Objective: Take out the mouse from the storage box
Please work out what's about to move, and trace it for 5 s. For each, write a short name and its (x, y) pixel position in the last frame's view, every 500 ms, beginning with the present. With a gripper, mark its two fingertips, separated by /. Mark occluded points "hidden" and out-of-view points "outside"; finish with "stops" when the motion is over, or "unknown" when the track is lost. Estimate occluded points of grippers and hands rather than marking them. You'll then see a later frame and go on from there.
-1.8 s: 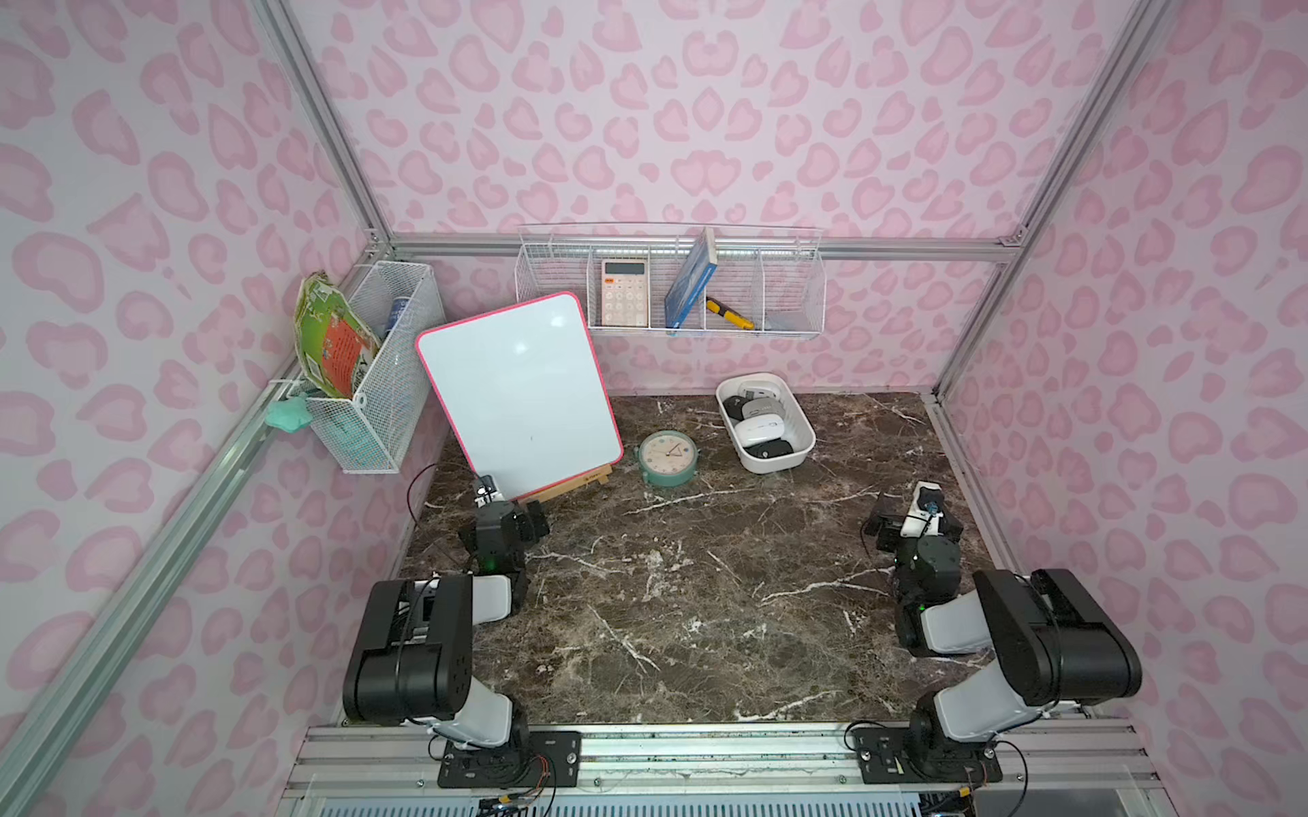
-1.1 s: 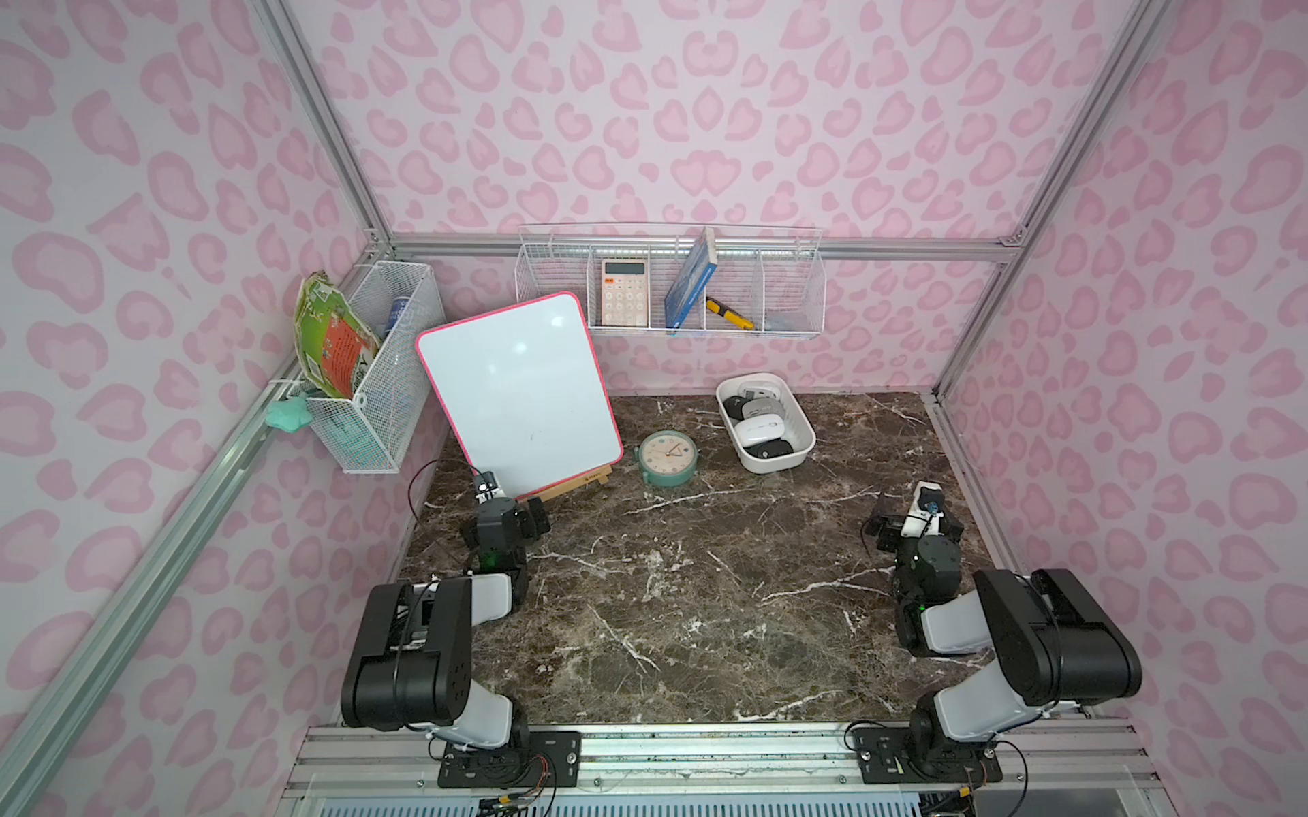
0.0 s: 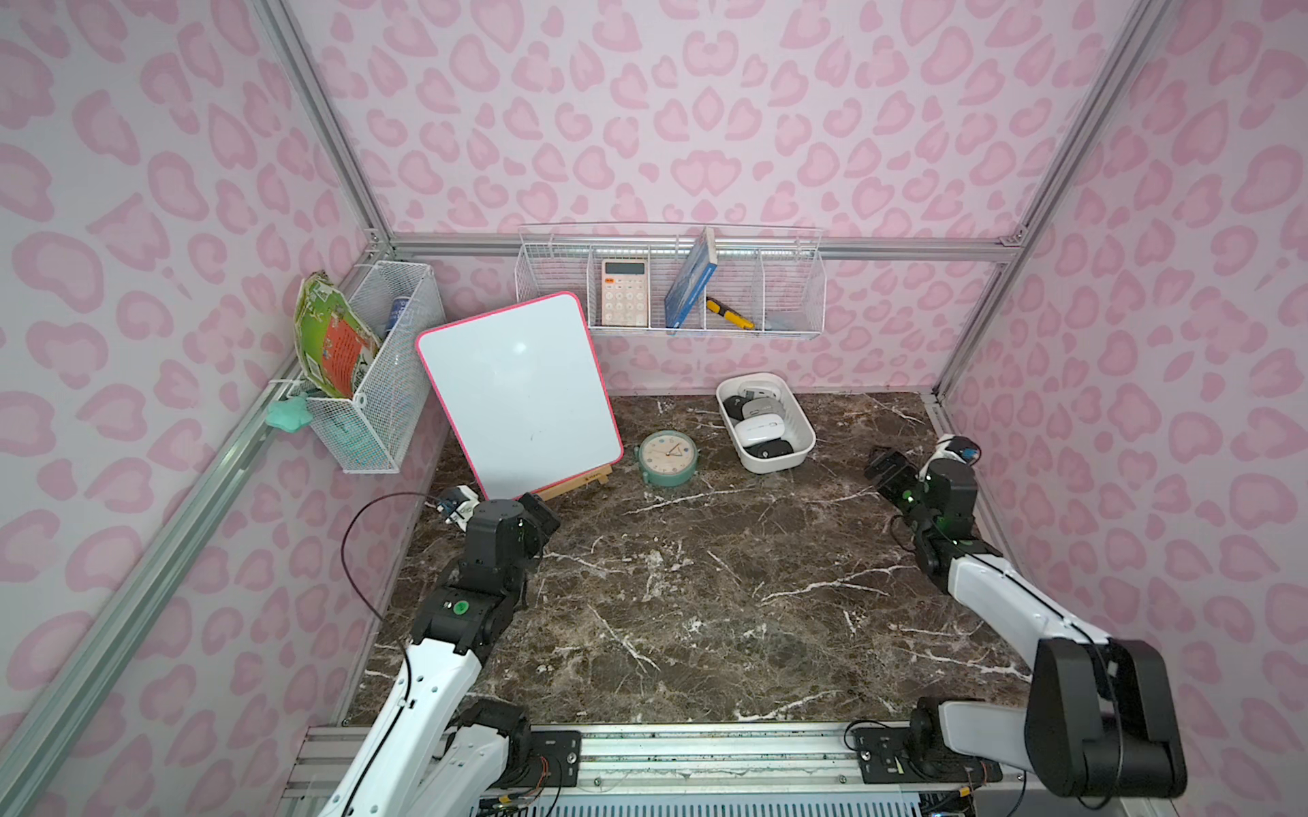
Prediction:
white storage box: (764, 421) (764, 421) (764, 421) (762, 434) (774, 458) (772, 483) (755, 509) (744, 523) (738, 524) (719, 531) (717, 533)
white mouse: (760, 429) (760, 429) (760, 429) (762, 444) (778, 469) (778, 496) (762, 523) (752, 536) (747, 536) (734, 540) (732, 541)
grey mouse: (760, 408) (760, 408) (760, 408) (753, 424) (765, 446) (763, 472) (742, 498) (730, 513) (723, 514) (702, 523) (699, 525)
slim white mouse: (752, 396) (752, 396) (752, 396) (740, 409) (748, 429) (742, 454) (718, 482) (703, 496) (696, 498) (672, 512) (668, 515)
black mouse: (736, 406) (736, 406) (736, 406) (730, 424) (742, 448) (737, 476) (716, 507) (703, 523) (697, 524) (680, 538) (679, 541)
black mouse: (768, 447) (768, 447) (768, 447) (777, 462) (796, 488) (798, 514) (787, 540) (779, 553) (773, 551) (760, 550) (758, 549)
left gripper: (503, 527)/(529, 494) (569, 537)/(568, 504) (585, 539)/(579, 507) (587, 539)/(580, 507) (589, 537)/(583, 504) (597, 535)/(591, 502) (608, 534)/(601, 502) (616, 532)/(610, 502) (622, 531)/(616, 500) (645, 534)/(641, 503) (676, 542)/(674, 508)
right gripper: (869, 474)/(883, 447) (802, 453)/(811, 432) (792, 451)/(801, 436) (800, 461)/(809, 449) (820, 480)/(828, 467) (823, 500)/(831, 488) (811, 520)/(820, 508) (802, 531)/(810, 519) (793, 530)/(801, 518) (774, 525)/(782, 513) (766, 532)/(772, 509)

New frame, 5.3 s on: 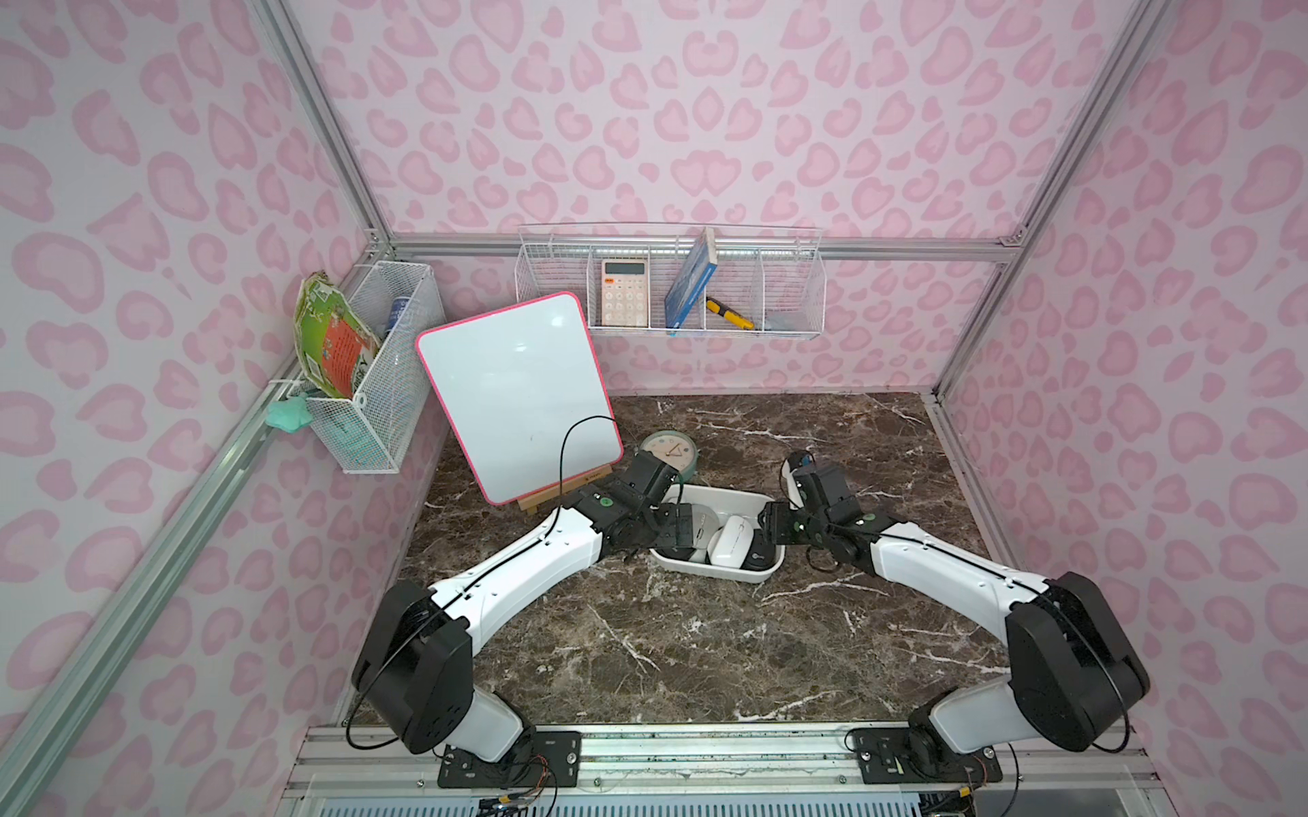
white mouse: (732, 541) (732, 541) (732, 541) (732, 541) (732, 541) (732, 541) (732, 541) (732, 540) (740, 531) (779, 522) (817, 528)
left gripper: (691, 547)/(691, 511) (662, 547)/(662, 515) stops
right gripper: (762, 539)/(766, 507) (728, 549)/(734, 517) (713, 549)/(724, 519) (712, 547)/(726, 519) (716, 547)/(730, 521) (717, 546)/(734, 521) (717, 545)/(736, 521) (717, 543)/(736, 519) (725, 534)/(743, 509) (765, 527)/(782, 502) (802, 534)/(819, 509)

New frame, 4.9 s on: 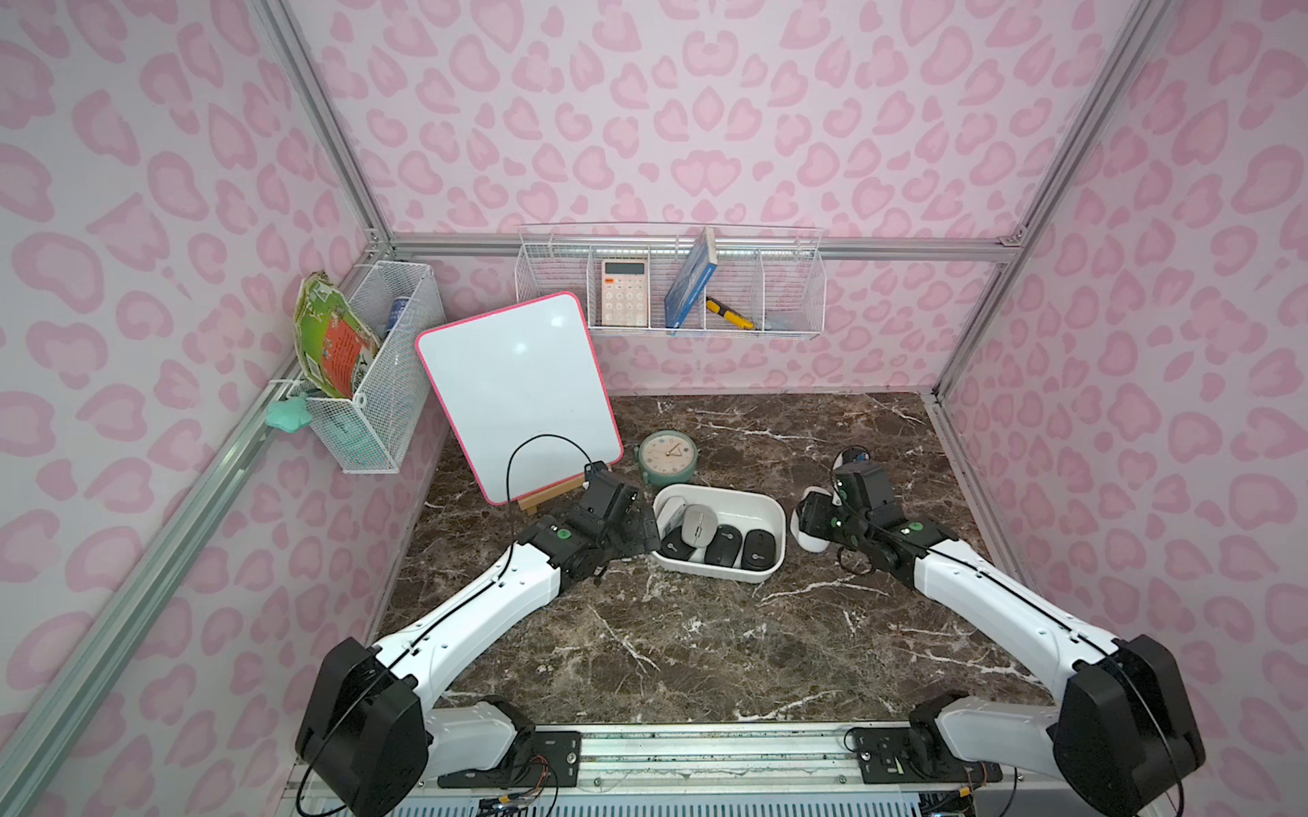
white mouse: (813, 521) (830, 558) (826, 574) stops
left gripper: (656, 545)/(654, 513) (664, 541)/(662, 507) (679, 541)/(679, 507) (684, 543)/(684, 507) (701, 543)/(703, 507) (719, 543)/(728, 509) (705, 541)/(721, 517) (697, 537)/(715, 521) (695, 536)/(714, 521) (695, 530)/(715, 516) (672, 522)/(693, 508)
right gripper: (799, 527)/(815, 502) (815, 560)/(834, 535) (811, 574)/(830, 549) (805, 574)/(825, 544) (816, 567)/(830, 535) (832, 580)/(840, 549) stops

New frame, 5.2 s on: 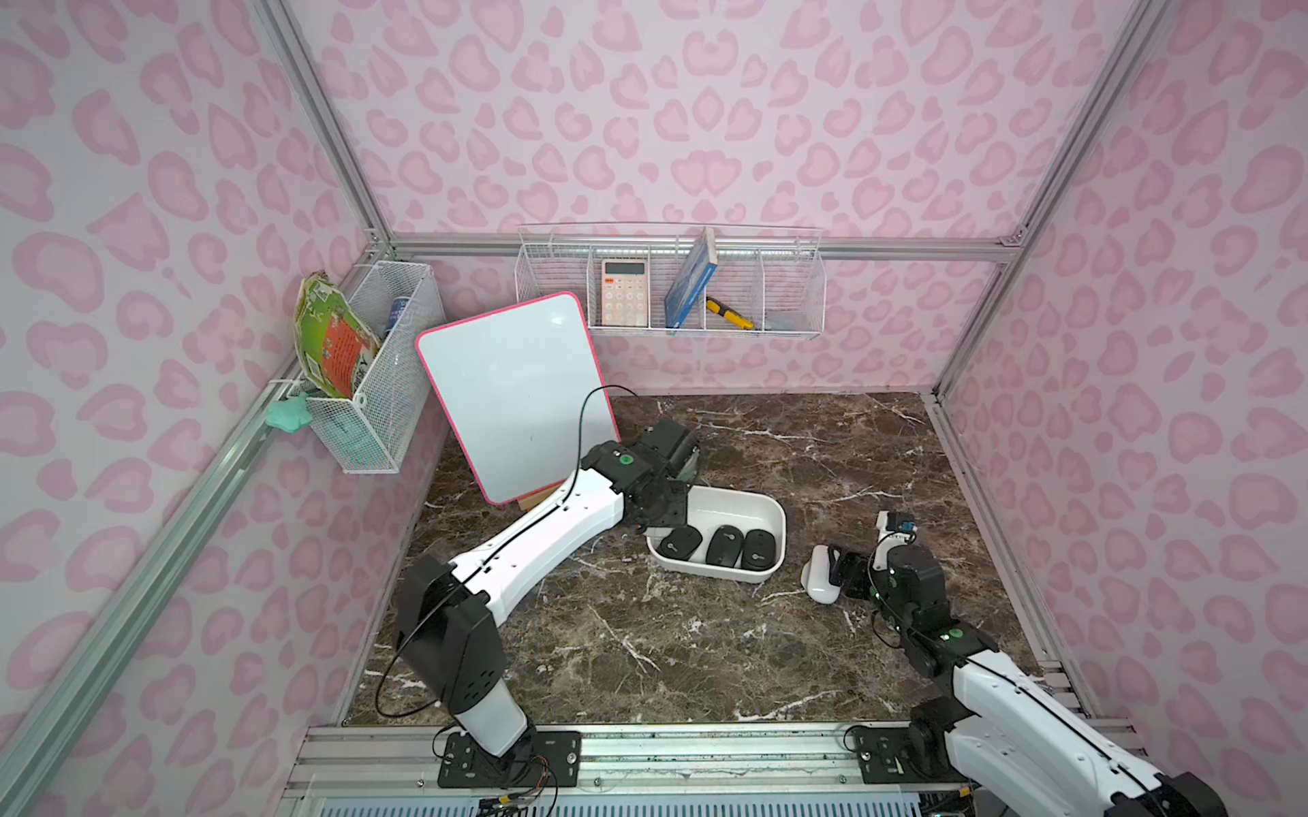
grey mouse: (662, 507) (644, 522) (625, 537) (607, 551) stops
dark grey mouse: (723, 545) (723, 545) (723, 545) (723, 545) (723, 545) (723, 545) (719, 545) (714, 545) (714, 539) (728, 537) (758, 547)
left gripper: (656, 519)/(679, 504) (635, 532)/(660, 519) (614, 546)/(642, 534) (593, 560)/(623, 549) (599, 559)/(623, 536) (603, 558)/(613, 526) (600, 558)/(607, 524) (596, 560)/(603, 524) (597, 561)/(603, 525) (602, 557)/(607, 523) (609, 551)/(613, 517)
right gripper: (832, 582)/(840, 549) (822, 578)/(829, 545) (811, 574)/(818, 541) (801, 570)/(807, 537) (739, 563)/(748, 527) (702, 557)/(717, 524) (699, 553)/(719, 529) (699, 551)/(723, 534) (700, 545)/(726, 529) (713, 543)/(740, 527) (744, 554)/(771, 537)

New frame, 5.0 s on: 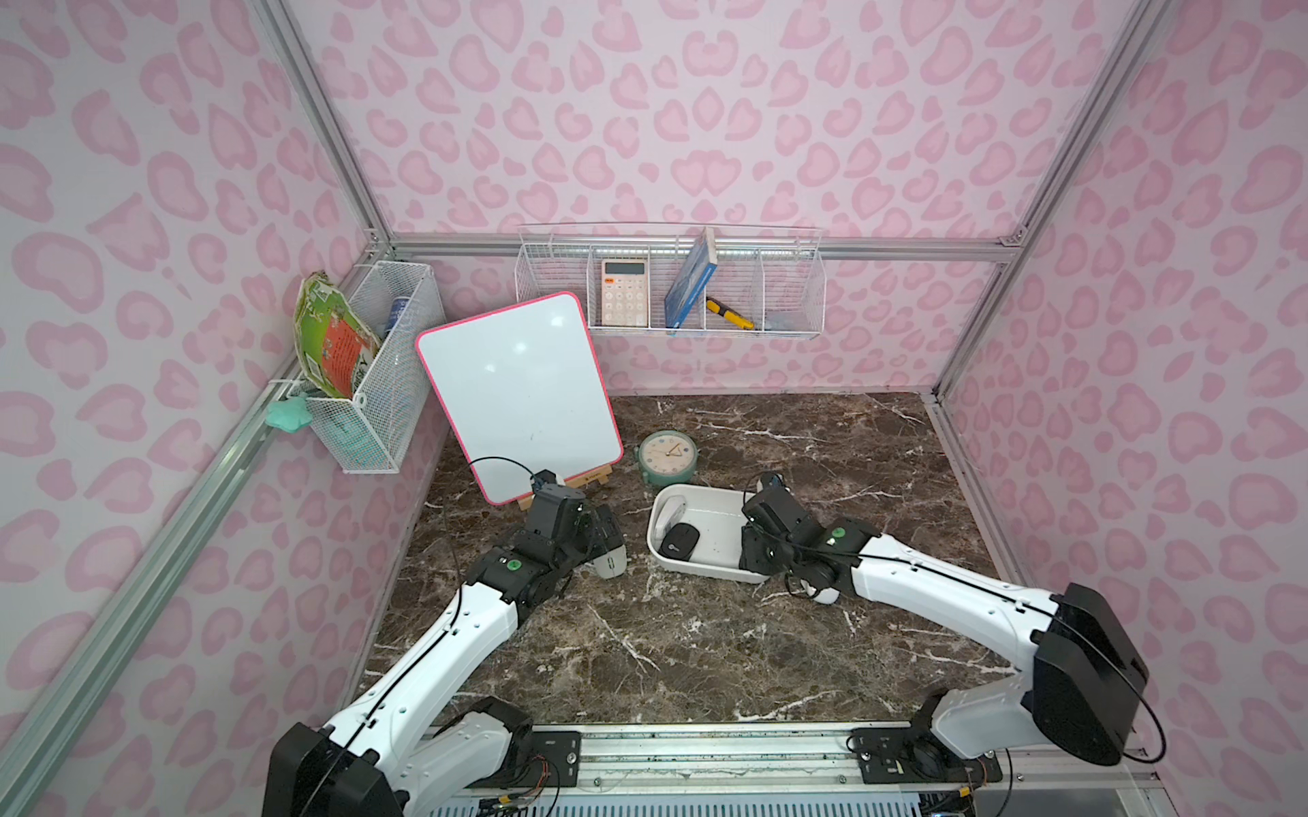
dark grey mouse: (758, 547) (792, 597) (796, 623) (791, 633) stops
left gripper: (609, 551)/(613, 517) (628, 543)/(627, 507) (654, 536)/(652, 500) (674, 533)/(674, 496) (689, 531)/(694, 496) (685, 522)/(700, 500) (676, 520)/(699, 509) (669, 523)/(697, 525) stops
right gripper: (744, 554)/(771, 537) (778, 601)/(805, 587) (781, 627)/(809, 613) (775, 635)/(807, 623) (798, 612)/(817, 588) (815, 604)/(822, 571) stops

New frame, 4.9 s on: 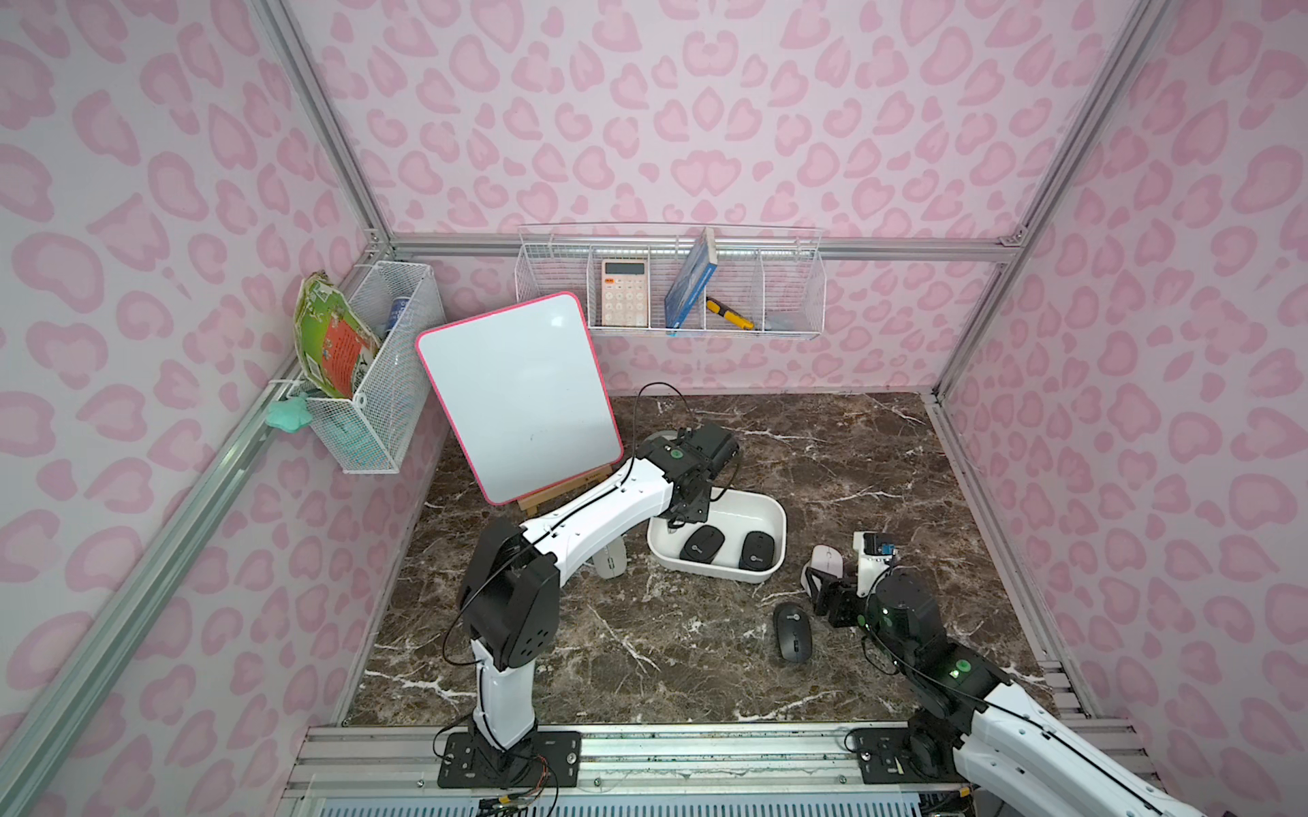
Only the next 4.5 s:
slim white mouse: (679, 511) (662, 533) (646, 556) (632, 594) (634, 615) (639, 622) stops
left gripper: (668, 513)/(693, 515) (650, 531)/(674, 537) (634, 554)/(660, 560) (620, 590)/(647, 600) (621, 611)/(650, 621) (622, 615)/(656, 623) (617, 613)/(654, 620) (587, 597)/(622, 608) (557, 593)/(610, 602) (527, 594)/(605, 598)
right gripper: (813, 605)/(820, 572) (813, 605)/(820, 572) (813, 605)/(820, 572) (811, 605)/(818, 572) (813, 603)/(820, 570) (810, 589)/(816, 555) (791, 573)/(797, 541) (731, 561)/(736, 527) (695, 553)/(706, 523) (679, 547)/(699, 523)

